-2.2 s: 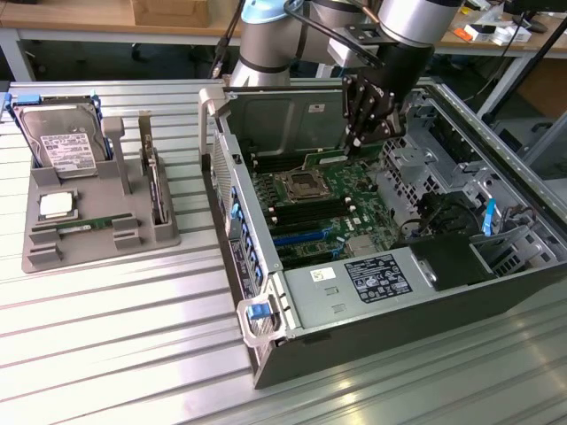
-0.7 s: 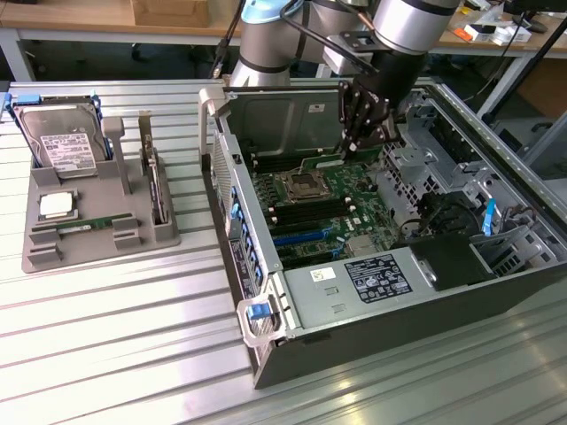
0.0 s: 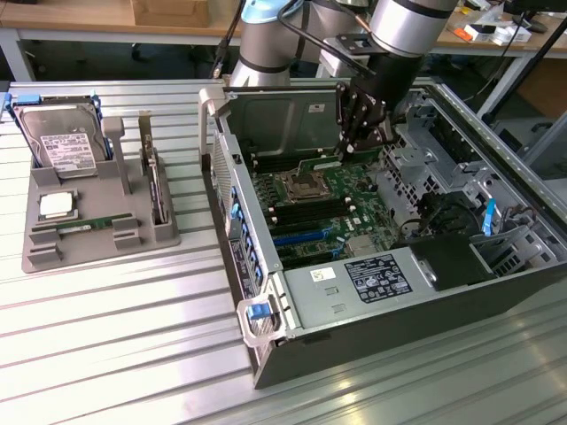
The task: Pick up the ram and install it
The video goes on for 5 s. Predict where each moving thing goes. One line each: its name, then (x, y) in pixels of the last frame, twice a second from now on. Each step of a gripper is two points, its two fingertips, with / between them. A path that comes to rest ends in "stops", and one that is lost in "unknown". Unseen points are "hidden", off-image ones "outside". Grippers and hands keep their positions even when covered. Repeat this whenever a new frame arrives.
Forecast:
green RAM stick: (336, 163) (335, 164) (335, 165) (334, 167) (334, 169) (333, 170) (332, 172) (331, 174) (331, 176) stops
gripper: (342, 157)/(343, 158) (342, 159)/(342, 160) (341, 160)/(342, 161) (341, 162)/(341, 163) (340, 164)/(340, 165) (339, 165)/(340, 166) (338, 167)/(339, 168) (338, 169)/(338, 170) (337, 171)/(337, 172) stops

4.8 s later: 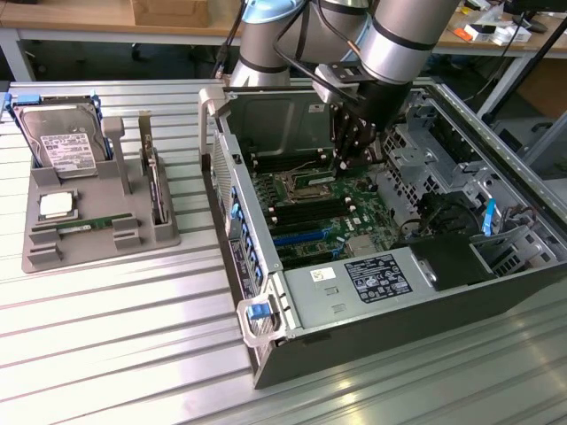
green RAM stick: (330, 178) (330, 179) (329, 180) (329, 182) (328, 183) (327, 185) (327, 187) (327, 188) (326, 190) stops
gripper: (336, 173)/(337, 174) (336, 174)/(336, 175) (335, 176)/(336, 177) (334, 177)/(335, 178) (334, 178)/(334, 180) (333, 181)/(334, 182) (332, 182)/(333, 183) (332, 184)/(332, 185) (331, 185)/(332, 186) (331, 187)/(331, 188) (330, 190)/(330, 191)

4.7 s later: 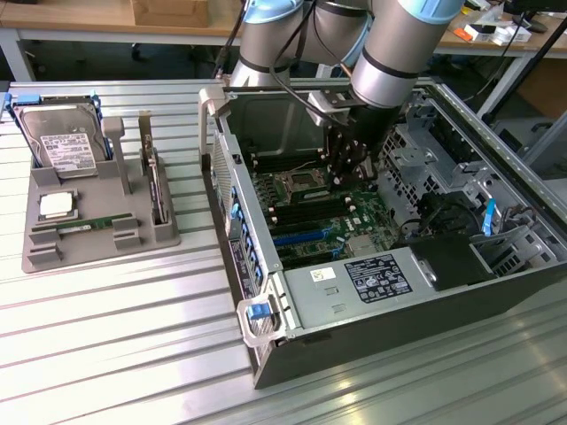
green RAM stick: (325, 192) (323, 195) (322, 198) (320, 201) (319, 203) (318, 205) (317, 206) (316, 208) stops
gripper: (330, 188)/(331, 189) (330, 192)/(330, 193) (329, 194)/(330, 195) (329, 195)/(330, 196) (325, 199)/(325, 200) (324, 202)/(325, 203) stops

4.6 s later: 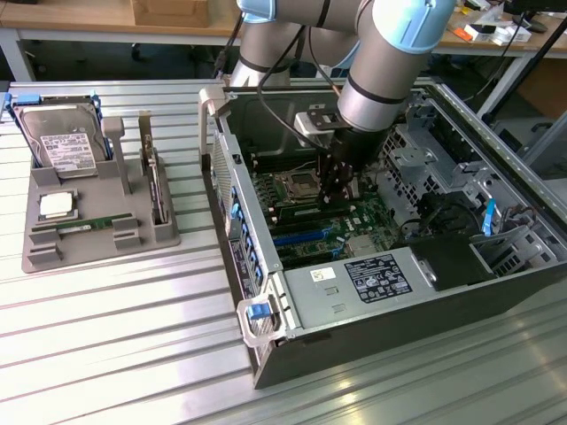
gripper: (322, 205)/(322, 206) (321, 205)/(322, 206) (321, 206)/(322, 207) (321, 205)/(322, 208) (323, 200)/(324, 200) (342, 198)/(342, 198) (366, 195)/(366, 195) (376, 184)/(376, 184) (379, 179)/(379, 179) (378, 179)/(378, 179) (354, 192)/(354, 192)

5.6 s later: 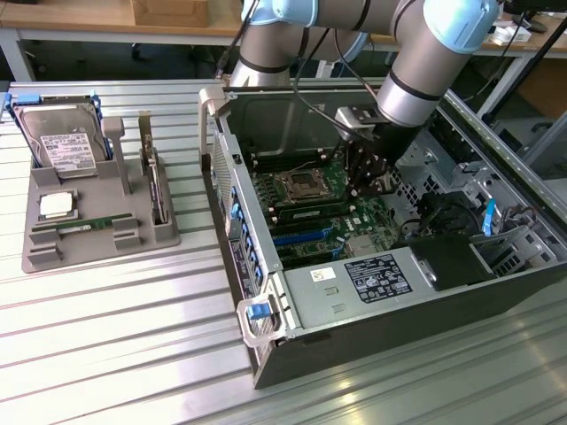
gripper: (348, 199)/(348, 200) (348, 197)/(348, 197) (325, 200)/(325, 200) (307, 203)/(307, 203) (290, 207)/(290, 207) (289, 207)/(290, 207) (300, 200)/(300, 200) (322, 197)/(323, 197) (339, 194)/(339, 194) (353, 191)/(353, 192) (367, 188)/(367, 188)

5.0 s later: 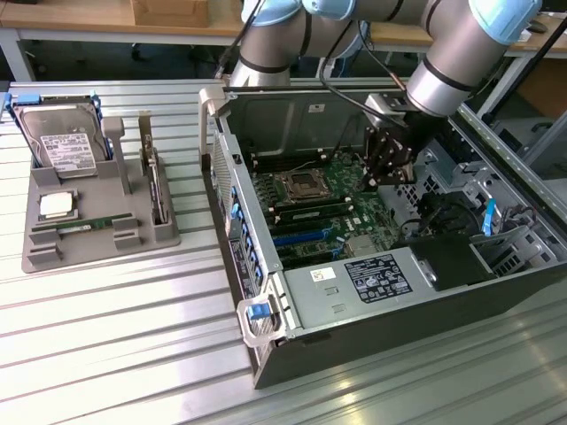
gripper: (367, 188)/(367, 188) (378, 176)/(378, 176) (381, 169)/(381, 169) (381, 169)/(381, 169) (381, 168)/(381, 168) (381, 167)/(381, 167) (381, 166)/(381, 166) stops

